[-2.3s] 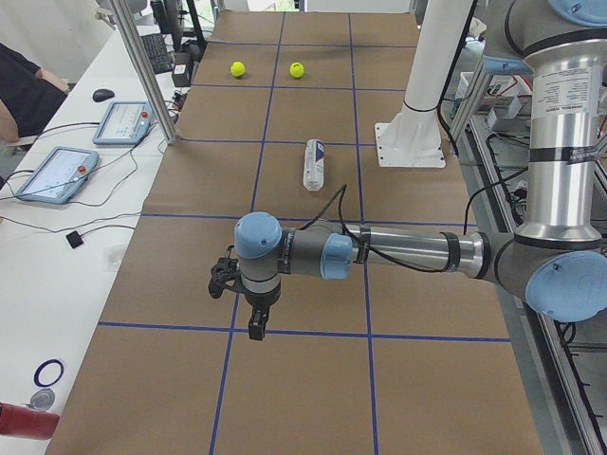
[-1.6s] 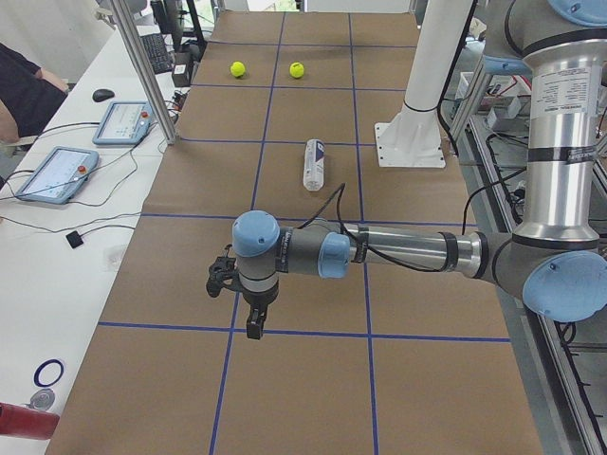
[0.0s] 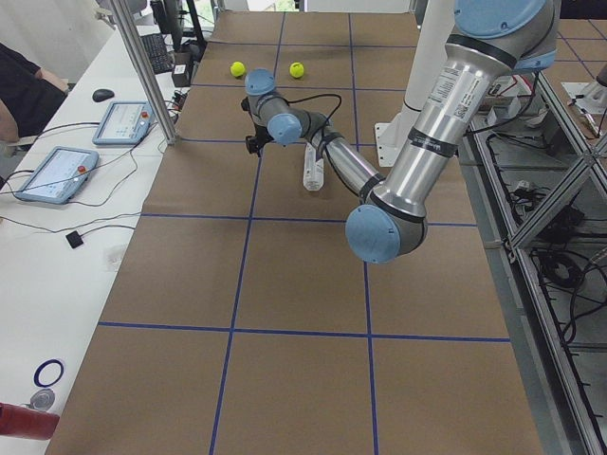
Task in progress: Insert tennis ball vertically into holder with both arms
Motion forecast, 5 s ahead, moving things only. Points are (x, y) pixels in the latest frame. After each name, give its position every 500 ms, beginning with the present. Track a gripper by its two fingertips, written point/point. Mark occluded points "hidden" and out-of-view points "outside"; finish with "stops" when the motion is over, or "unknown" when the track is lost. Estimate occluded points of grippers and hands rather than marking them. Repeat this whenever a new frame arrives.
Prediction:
robot's left gripper: (260, 157)/(283, 147) (284, 128)/(306, 121) (296, 130)/(318, 129) (299, 135)/(321, 135) (300, 140)/(322, 140) (303, 141)/(324, 141) (305, 143)/(326, 142) stops

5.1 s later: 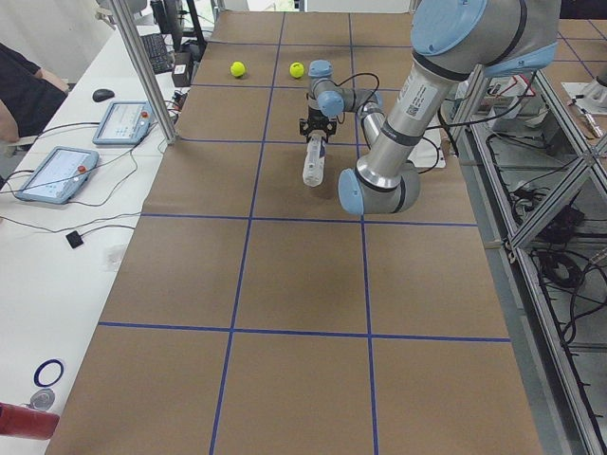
clear tennis ball can: (315, 159) (305, 138) (296, 117) (286, 101) (276, 110) (268, 116) (264, 120) (266, 122) (268, 124) stops
robot's left gripper: (309, 142)/(326, 142) (300, 118)/(317, 118) (285, 82)/(301, 79) (271, 72)/(286, 65) (260, 89)/(273, 80) (256, 98)/(267, 87) (253, 103)/(264, 91) (253, 107)/(264, 95) (258, 110)/(269, 97) stops

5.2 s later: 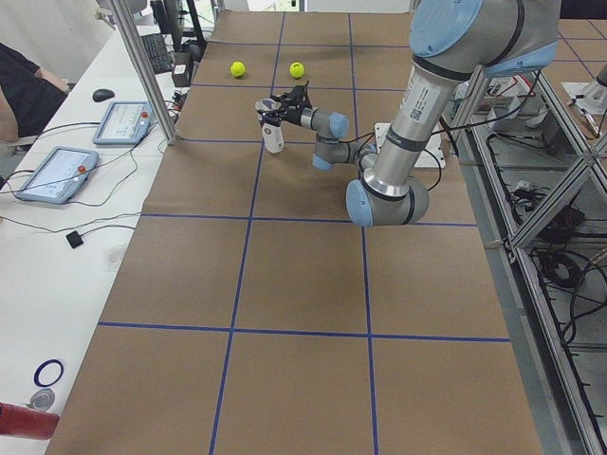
robot's left gripper: (260, 111)/(270, 99) (260, 112)/(271, 99) (260, 114)/(273, 99) (261, 113)/(274, 98) (262, 105)/(275, 90) (264, 96)/(279, 81) (269, 102)/(287, 91) (272, 132)/(291, 122) (278, 150)/(297, 139) stops
robot's right gripper: (294, 8)/(295, 1) (294, 7)/(295, 1) (294, 7)/(294, 1) (294, 7)/(295, 1) (294, 7)/(295, 1) (293, 7)/outside (289, 4)/outside (289, 9)/(288, 2) (289, 34)/(288, 27) (288, 53)/(287, 44) (291, 63)/(290, 54)

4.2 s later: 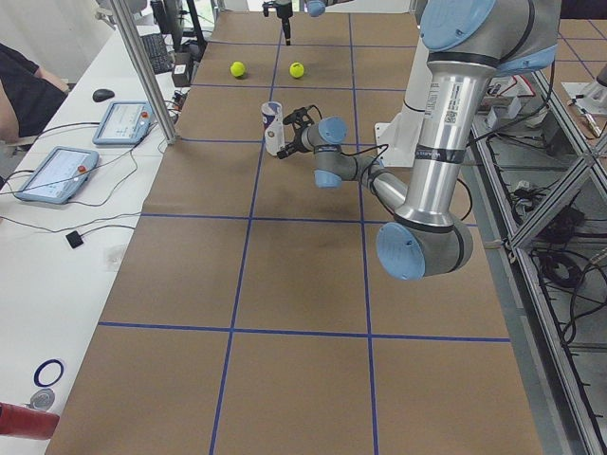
yellow tennis ball: (297, 70) (297, 70) (297, 70) (297, 70) (297, 70) (295, 69) (289, 65) (282, 60) (275, 56) (269, 51) (267, 49)
robot's left gripper: (280, 153)/(298, 142) (279, 153)/(297, 141) (279, 153)/(297, 141) (279, 154)/(296, 142) (279, 154)/(296, 142) (279, 154)/(296, 142) (279, 154)/(296, 142) (276, 154)/(293, 143) (276, 153)/(293, 142) (279, 148)/(295, 137) (277, 141)/(293, 130)
robot's right gripper: (289, 46)/(288, 38) (289, 57)/(288, 49) (294, 66)/(292, 57) (298, 72)/(296, 63) (299, 74)/(297, 65) (298, 76)/(296, 67) (297, 75)/(295, 69) (284, 66)/(282, 60) (273, 60)/(272, 54) (269, 56)/(267, 51) (267, 53)/(266, 49)

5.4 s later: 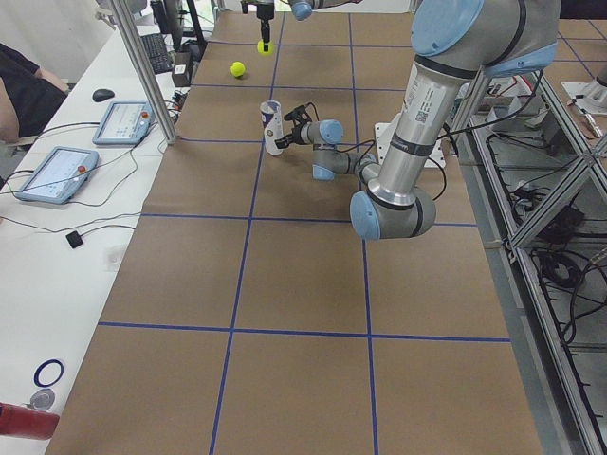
robot's left gripper: (277, 142)/(292, 131) (276, 143)/(291, 133) (274, 143)/(289, 132) (271, 142)/(286, 131) (269, 139)/(283, 128) (266, 140)/(281, 130) (264, 143)/(278, 133) (264, 141)/(278, 131) (264, 140)/(275, 132) stops
robot's right gripper: (266, 52)/(265, 48) (266, 52)/(265, 48) (266, 52)/(265, 48) (266, 52)/(264, 48) (266, 52)/(264, 47) (266, 52)/(264, 47) (265, 52)/(263, 47) (263, 51)/(262, 47) (258, 49)/(257, 46) (252, 49)/(253, 47) (254, 56)/(254, 54)

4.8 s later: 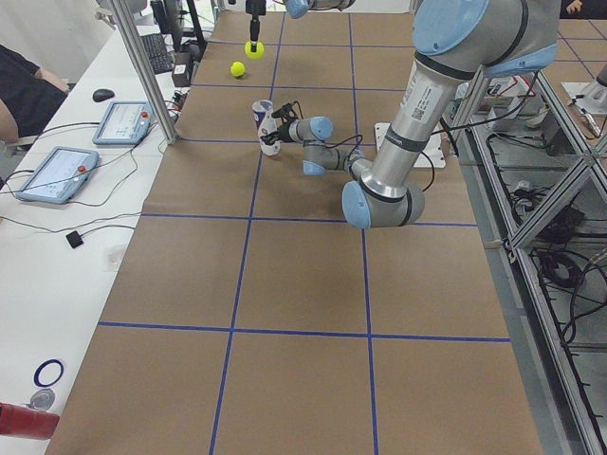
yellow tennis ball: (254, 49) (256, 54) (257, 63) (258, 81) (257, 89) (256, 95) (257, 98) (258, 103) (263, 121) (268, 138) (270, 149)
robot's right gripper: (253, 54)/(254, 51) (255, 59)/(255, 57) (257, 66)/(257, 64) (257, 86)/(256, 82) (253, 98)/(252, 93) stops

